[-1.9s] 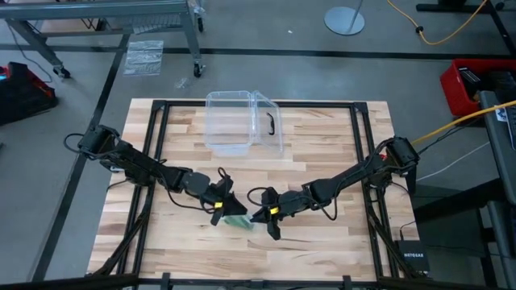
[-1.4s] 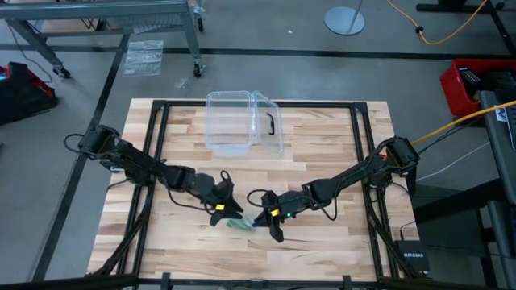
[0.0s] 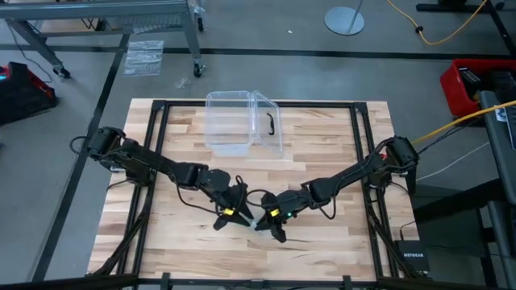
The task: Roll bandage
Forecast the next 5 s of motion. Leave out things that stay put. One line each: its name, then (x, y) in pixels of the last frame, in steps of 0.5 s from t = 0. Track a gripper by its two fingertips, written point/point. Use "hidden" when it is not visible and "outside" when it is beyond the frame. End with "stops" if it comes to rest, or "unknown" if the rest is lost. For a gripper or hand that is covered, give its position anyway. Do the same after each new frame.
robot's left gripper: (253, 219)/(250, 225) (252, 221)/(249, 227) (251, 222)/(250, 225) (251, 222)/(251, 222) (252, 221)/(252, 221) (252, 217)/(252, 217) (253, 214)/(253, 214) (248, 224)/(248, 224) stops

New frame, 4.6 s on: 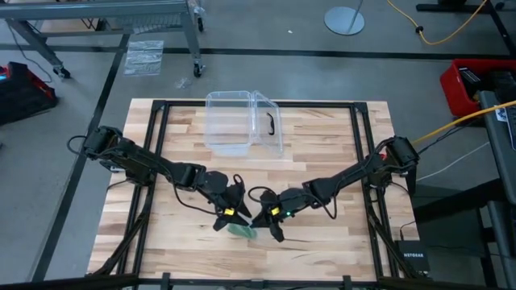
clear bag with green bandage roll: (243, 228) (243, 227) (243, 227) (242, 227) (242, 226) (244, 225) (243, 222) (243, 219) (239, 213) (234, 206) (233, 205)
robot's left gripper: (251, 218)/(248, 225) (250, 221)/(249, 223) (249, 221)/(249, 221) (250, 219)/(250, 219) (251, 216)/(251, 216) (253, 209)/(253, 209) (254, 184)/(254, 184) (241, 167)/(241, 167) (243, 163)/(243, 163) (230, 176)/(230, 176) (233, 174)/(232, 180)
robot's right gripper: (251, 226)/(251, 226) (249, 226)/(249, 225) (250, 226)/(250, 225) (251, 226)/(251, 225) (252, 229)/(252, 228) (255, 231)/(255, 230) (251, 217)/(251, 216) (252, 210)/(252, 209) (251, 211)/(251, 210) (245, 194)/(245, 193) (245, 193)/(245, 192)

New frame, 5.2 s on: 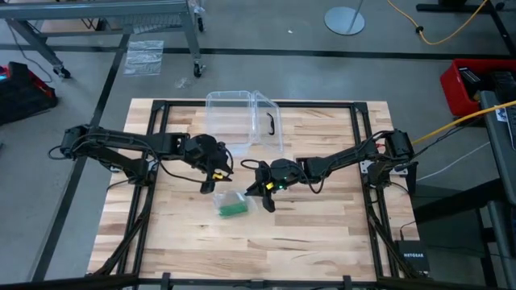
robot's left gripper: (233, 174)/(232, 180) (232, 175)/(232, 180) (231, 181)/(230, 186) (236, 180)/(234, 185) (239, 182)/(238, 187) (240, 186)/(239, 191) (242, 185)/(241, 190) (244, 184)/(243, 189) (243, 185)/(243, 190) stops

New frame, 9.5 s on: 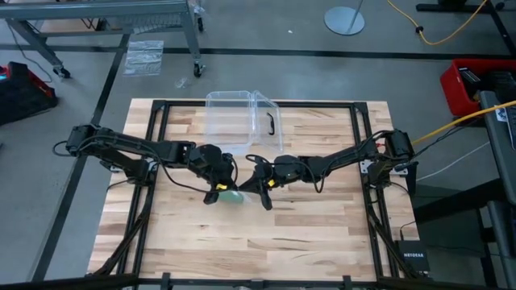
clear bag with green bandage roll: (233, 195) (233, 195) (234, 196) (232, 197) (233, 198) (237, 199) (238, 195) (237, 188) (236, 183) (236, 180) (237, 178)
robot's left gripper: (238, 190)/(238, 190) (238, 189)/(238, 189) (239, 190)/(239, 190) (239, 192)/(239, 192) (238, 192)/(238, 192) (239, 190)/(239, 190) (239, 190)/(239, 190) (240, 184)/(240, 184) (239, 178)/(239, 178) (236, 180)/(236, 180) (234, 181)/(234, 182)
robot's right gripper: (239, 190)/(239, 189) (240, 193)/(239, 186) (240, 192)/(239, 187) (240, 191)/(239, 189) (240, 191)/(239, 189) (241, 192)/(241, 192) (240, 190)/(240, 190) (239, 182)/(239, 182) (237, 178)/(237, 178) stops

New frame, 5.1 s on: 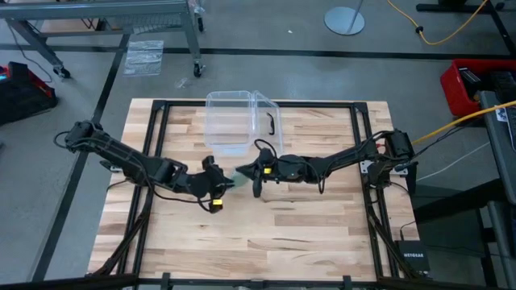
clear bag with green bandage roll: (237, 177) (239, 158) (239, 160) (238, 162) (237, 164) (236, 166) (235, 166) (236, 167) stops
robot's left gripper: (234, 182)/(234, 184) (237, 164)/(239, 168) (237, 154)/(240, 158) (242, 161)/(245, 166) (240, 158)/(243, 163) (237, 162)/(240, 167) (235, 159)/(238, 164) (234, 158)/(237, 163) (235, 160)/(236, 162) (235, 163)/(236, 164) (234, 164)/(235, 165)
robot's right gripper: (236, 170)/(236, 170) (244, 147)/(244, 147) (242, 146)/(242, 146) (239, 153)/(239, 153) (237, 156)/(237, 156) (238, 157)/(238, 157) (236, 159)/(236, 159) stops

